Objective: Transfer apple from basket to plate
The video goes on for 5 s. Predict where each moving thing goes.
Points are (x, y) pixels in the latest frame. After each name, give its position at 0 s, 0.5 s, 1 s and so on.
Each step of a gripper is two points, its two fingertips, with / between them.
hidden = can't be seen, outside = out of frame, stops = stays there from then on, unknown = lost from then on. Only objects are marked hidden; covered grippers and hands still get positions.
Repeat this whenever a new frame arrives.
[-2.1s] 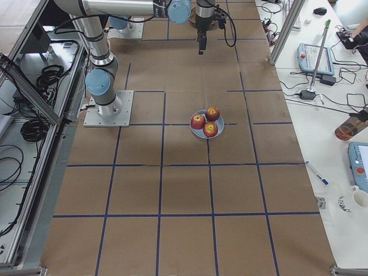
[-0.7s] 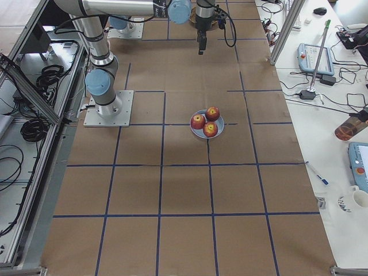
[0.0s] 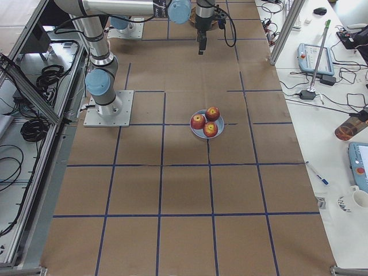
red-yellow apple: hidden hidden hidden hidden hidden hidden hidden hidden (210, 40) (209, 46) (207, 56)
robot's left gripper: outside outside (215, 0)/(213, 7) (212, 9)/(211, 15) (208, 13)/(206, 19) (206, 15)/(205, 21) (207, 12)/(206, 16) (209, 12)/(209, 16) (209, 32)/(210, 37) (208, 52)/(210, 57) (207, 56)/(208, 62)

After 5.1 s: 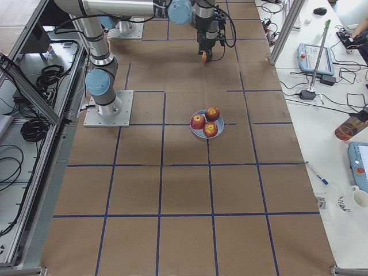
robot's left gripper: (207, 56)/(208, 62) (208, 52)/(210, 60) (205, 16)/(206, 25) outside stops
robot's right gripper: (199, 42)/(200, 54) (199, 43)/(200, 55) (199, 43)/(200, 55) (200, 42)/(201, 53) (207, 32)/(207, 42) (210, 38)/(211, 47) (209, 47)/(210, 56) (208, 55)/(209, 64) (207, 56)/(208, 65) (208, 55)/(209, 64) (209, 57)/(209, 62)

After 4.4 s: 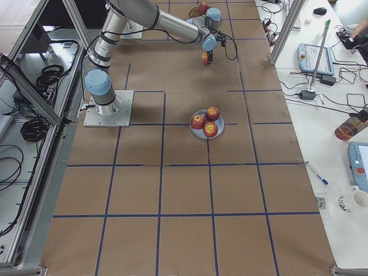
red-yellow apple: (207, 58) (208, 55) (210, 52) (212, 68) (213, 88) (212, 103) (210, 112) stops
robot's right gripper: (208, 55)/(209, 64) (208, 57)/(209, 63) (211, 52)/(212, 57) (214, 60)/(215, 67) (213, 88)/(216, 95) (210, 106)/(213, 113) (211, 111)/(214, 119) (209, 114)/(212, 121) (206, 114)/(209, 122) (209, 109)/(214, 122) (214, 93)/(219, 106)

